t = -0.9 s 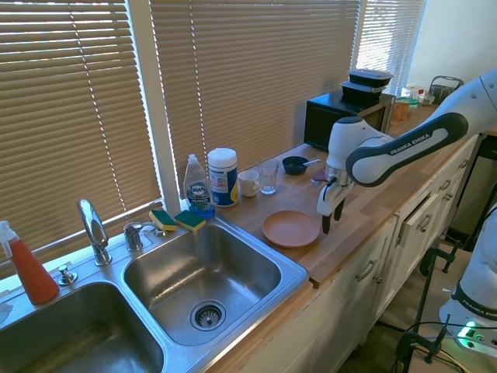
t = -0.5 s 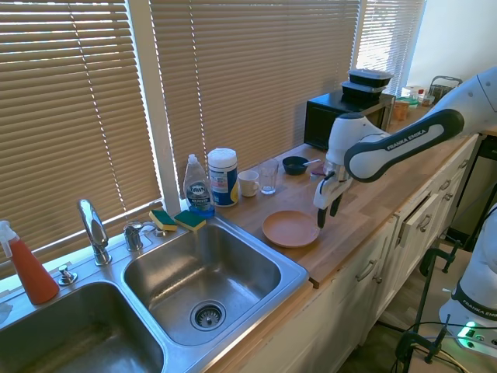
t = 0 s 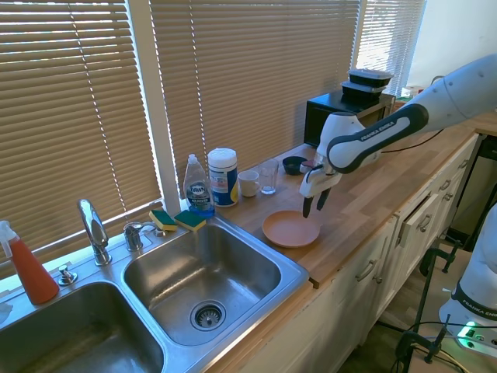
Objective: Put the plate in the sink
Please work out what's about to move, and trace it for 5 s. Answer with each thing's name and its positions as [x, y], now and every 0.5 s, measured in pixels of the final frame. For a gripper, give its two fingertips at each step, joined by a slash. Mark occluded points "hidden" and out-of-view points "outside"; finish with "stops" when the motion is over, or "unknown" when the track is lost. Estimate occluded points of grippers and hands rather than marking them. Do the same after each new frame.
orange plate: [291, 228] [291, 228] [291, 228] [289, 230] [287, 232] [287, 233] [278, 226] [249, 241] [219, 265] [202, 299] [203, 315]
gripper: [317, 212]/[304, 219] [305, 219]/[294, 225] [306, 221]/[296, 226] [305, 222]/[299, 225] [303, 224]/[300, 225] [301, 225]/[301, 225] [293, 215]/[293, 215] [278, 218]/[278, 218] [234, 252]/[234, 252] [220, 285]/[220, 285] [219, 294]/[219, 294]

